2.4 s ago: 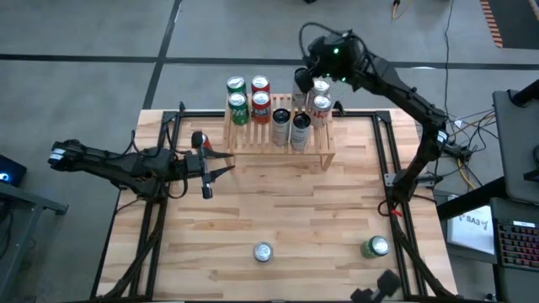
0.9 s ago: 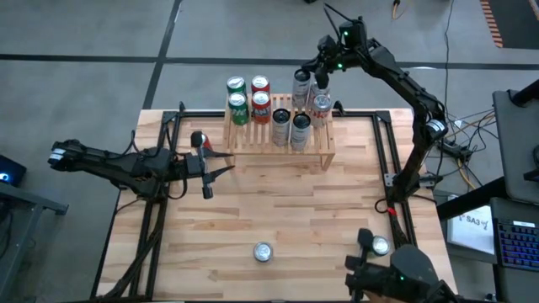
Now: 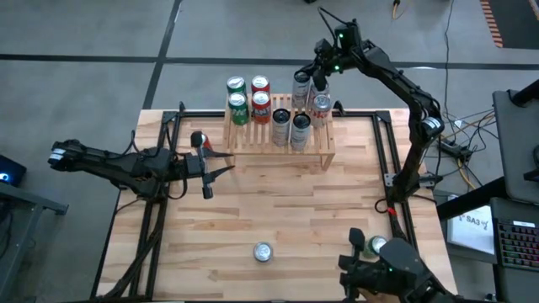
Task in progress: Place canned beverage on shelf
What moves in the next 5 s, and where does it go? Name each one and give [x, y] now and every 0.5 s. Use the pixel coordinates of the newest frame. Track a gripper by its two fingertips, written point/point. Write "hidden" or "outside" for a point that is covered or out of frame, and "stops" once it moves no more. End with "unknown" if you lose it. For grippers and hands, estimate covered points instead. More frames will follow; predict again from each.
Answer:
robot's right gripper: [299, 72]/[299, 72] [300, 75]/[300, 75] [299, 76]/[299, 76] [299, 76]/[299, 76] [300, 73]/[300, 73] [299, 75]/[299, 75] [299, 78]/[299, 78] [300, 67]/[300, 67] [296, 77]/[296, 77] [298, 83]/[298, 83] [299, 87]/[299, 87]

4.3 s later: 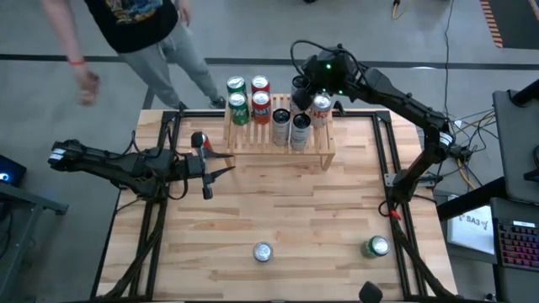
robot's right gripper: [297, 79]/[297, 79] [299, 85]/[299, 85] [299, 88]/[299, 88] [300, 87]/[300, 87] [294, 83]/[294, 83] [292, 86]/[292, 86] [292, 86]/[292, 86] [292, 81]/[292, 81] [302, 66]/[302, 66] [304, 70]/[304, 70] [305, 78]/[305, 78]

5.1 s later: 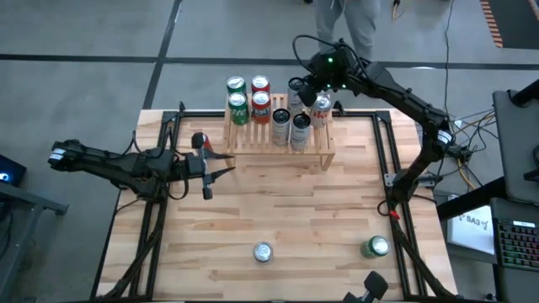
robot's left gripper: [234, 158]/[235, 166] [234, 158]/[235, 166] [234, 158]/[235, 166] [234, 157]/[235, 165] [232, 168]/[232, 177] [226, 165]/[226, 174] stops
robot's right gripper: [303, 79]/[303, 79] [303, 81]/[303, 81] [308, 73]/[308, 73] [296, 86]/[296, 86] [292, 89]/[292, 89] [297, 85]/[297, 85] [300, 82]/[300, 82] [300, 87]/[300, 87] [299, 88]/[299, 88] [297, 85]/[297, 85] [297, 91]/[297, 91]

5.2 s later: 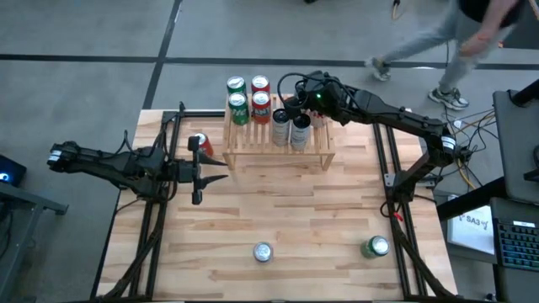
robot's right gripper: [297, 90]/[297, 90] [300, 85]/[300, 85] [293, 92]/[293, 92] [293, 94]/[293, 94] [293, 86]/[293, 86] [303, 72]/[303, 72] [304, 67]/[304, 67] [303, 73]/[303, 73] [301, 79]/[301, 79] [298, 83]/[298, 83] [297, 82]/[297, 82]

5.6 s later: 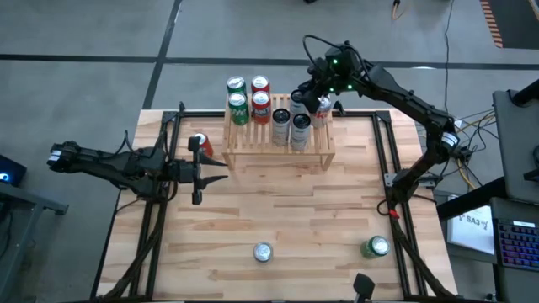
robot's right gripper: [298, 88]/[298, 88] [297, 88]/[297, 88] [298, 90]/[298, 90] [297, 89]/[297, 89] [295, 98]/[295, 98] [295, 103]/[295, 103] [295, 103]/[295, 103] [297, 97]/[297, 97] [298, 98]/[298, 98] [285, 118]/[285, 118] [295, 98]/[295, 98]

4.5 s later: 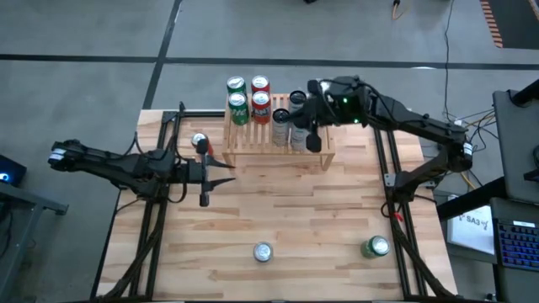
robot's right gripper: [285, 118]/[285, 118] [295, 98]/[295, 98] [300, 79]/[300, 79] [307, 91]/[307, 91] [306, 141]/[306, 141] [303, 134]/[303, 134] [304, 135]/[304, 135] [305, 109]/[305, 109] [304, 78]/[304, 78] [301, 83]/[301, 83] [300, 94]/[300, 94]

